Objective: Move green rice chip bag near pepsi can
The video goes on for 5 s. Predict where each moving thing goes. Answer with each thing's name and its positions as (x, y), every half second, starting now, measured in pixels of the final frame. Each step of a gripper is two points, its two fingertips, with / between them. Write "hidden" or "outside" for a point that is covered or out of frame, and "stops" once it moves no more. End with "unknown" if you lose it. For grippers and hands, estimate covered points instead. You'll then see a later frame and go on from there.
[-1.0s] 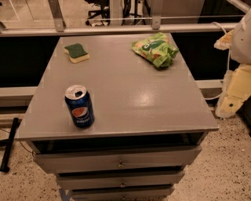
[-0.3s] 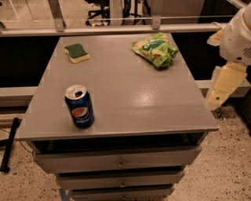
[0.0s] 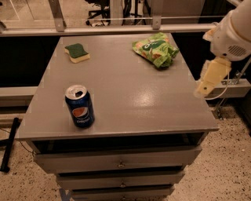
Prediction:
green rice chip bag: (155, 50) (155, 50) (155, 50) (155, 50) (155, 50) (153, 51) (150, 51) (146, 51) (138, 51) (118, 66) (99, 84)
robot gripper: (197, 95)/(204, 37) (186, 78)/(202, 30) (173, 67)/(195, 31) (160, 63)/(183, 36) (154, 61)/(170, 44) (153, 58)/(162, 48) (152, 54)/(159, 46) (150, 53)/(156, 44) (146, 54)/(152, 44) (129, 69)/(135, 57) (111, 87)/(116, 75)

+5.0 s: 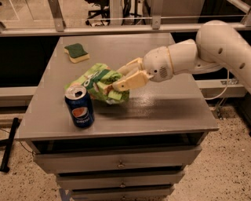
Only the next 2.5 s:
green rice chip bag: (99, 84) (94, 92) (91, 93) stops
blue pepsi can: (80, 106) (76, 110) stops
robot gripper: (111, 87)/(116, 75) (106, 95)/(110, 82) (103, 97)/(107, 83) (109, 107)/(113, 76) (123, 109)/(124, 71) (134, 108)/(133, 69)

